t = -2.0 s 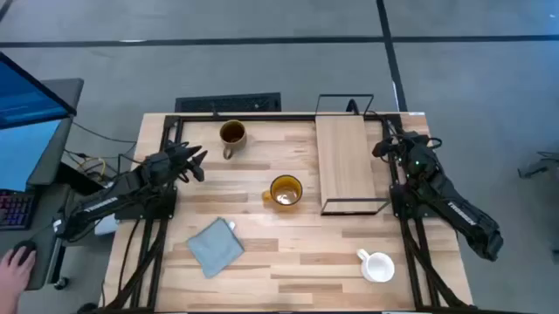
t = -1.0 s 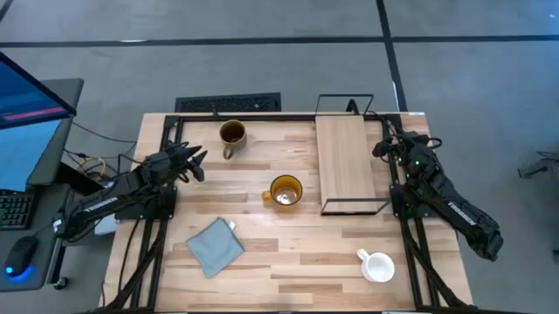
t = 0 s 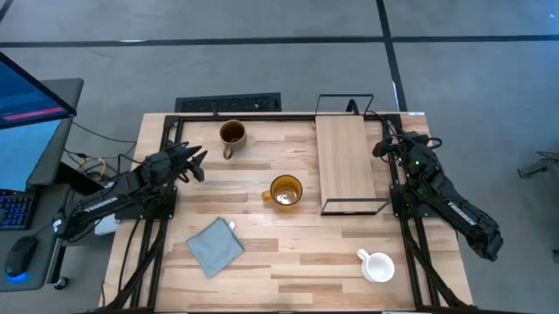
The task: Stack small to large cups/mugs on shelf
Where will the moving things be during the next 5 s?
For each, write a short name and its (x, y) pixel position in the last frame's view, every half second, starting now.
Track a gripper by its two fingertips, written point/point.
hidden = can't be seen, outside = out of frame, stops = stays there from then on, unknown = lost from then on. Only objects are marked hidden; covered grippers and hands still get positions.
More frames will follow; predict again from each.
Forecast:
robot's right gripper: (383, 128)/(394, 126) (383, 128)/(394, 126) (383, 128)/(394, 126) (383, 128)/(394, 126) (383, 128)/(394, 126) (383, 128)/(394, 126) (383, 119)/(393, 115) (396, 108)/(407, 102) (387, 106)/(396, 95) (386, 117)/(392, 105) (385, 138)/(383, 126)

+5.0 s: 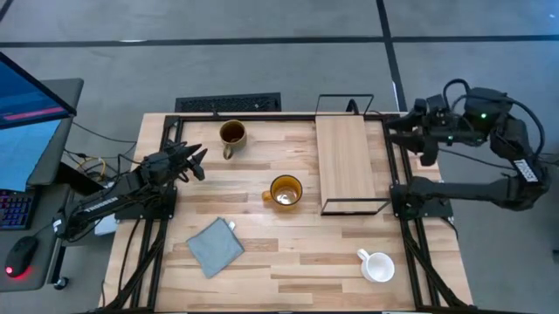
white mug: (376, 266) (376, 266) (376, 266) (376, 266) (376, 266) (376, 266) (376, 266) (376, 266) (377, 266) (383, 261) (389, 236)
robot's right gripper: (385, 138)/(383, 126) (368, 150)/(364, 138) (365, 195)/(366, 189) (387, 243)/(391, 237) (395, 258)/(401, 248) (389, 256)/(395, 243) (379, 267)/(384, 253) (380, 265)/(384, 255) (383, 259)/(383, 259) (390, 256)/(390, 256) (396, 228)/(396, 228)

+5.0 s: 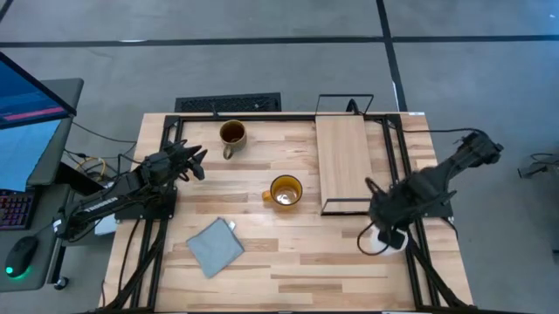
white mug: (389, 236) (362, 202) (352, 149) (354, 147) (355, 165) (355, 174) (351, 181) (350, 185) stops
robot's right gripper: (396, 228)/(396, 228) (373, 195)/(373, 195) (366, 150)/(366, 150) (367, 149)/(367, 149) (368, 166)/(368, 166) (360, 167)/(360, 167) (352, 172)/(352, 172) (349, 176)/(349, 176) stops

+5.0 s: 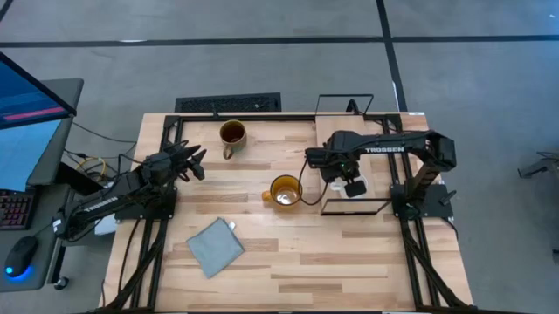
robot's right gripper: (350, 176)/(350, 176) (348, 176)/(348, 176) (348, 178)/(347, 177) (348, 180)/(346, 175) (349, 183)/(347, 178) (349, 183)/(347, 178) (349, 183)/(347, 178) (350, 186)/(346, 174) (338, 177)/(334, 165) (308, 155)/(310, 142) (329, 107)/(336, 93)

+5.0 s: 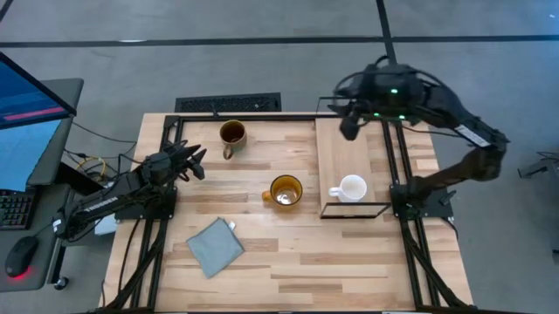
robot's left gripper: (201, 146)/(206, 150) (201, 146)/(206, 149) (202, 146)/(207, 149) (214, 152)/(216, 157) (224, 160)/(225, 166) (233, 160)/(234, 165) (233, 156)/(235, 165) (242, 170)/(244, 180) (257, 178)/(259, 188) (269, 185)/(271, 194) (267, 189)/(269, 198)
robot's right gripper: (329, 107)/(336, 93) (357, 122)/(363, 111) (371, 134)/(377, 124) (379, 134)/(385, 124) (379, 134)/(384, 124) (379, 134)/(384, 124) (379, 134)/(384, 124) (376, 136)/(383, 126) stops

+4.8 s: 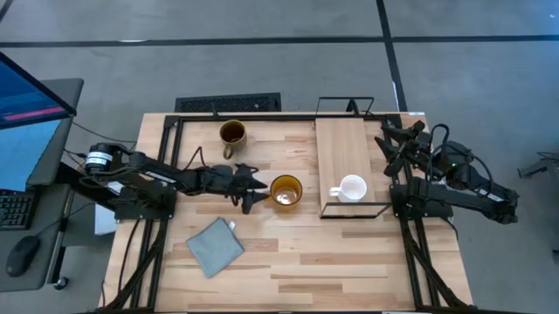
amber glass mug: (285, 192) (285, 192) (285, 192) (285, 192) (285, 192) (286, 192) (286, 192) (286, 192) (286, 189) (288, 180) (296, 165)
robot's left gripper: (268, 187)/(270, 195) (264, 186)/(267, 195) (263, 186)/(266, 196) (264, 187)/(267, 198) (263, 188)/(266, 198) (270, 193)/(272, 203) (271, 189)/(274, 199) (271, 188)/(273, 198) (271, 191)/(272, 195) (273, 183)/(274, 187) (283, 168)/(284, 173)

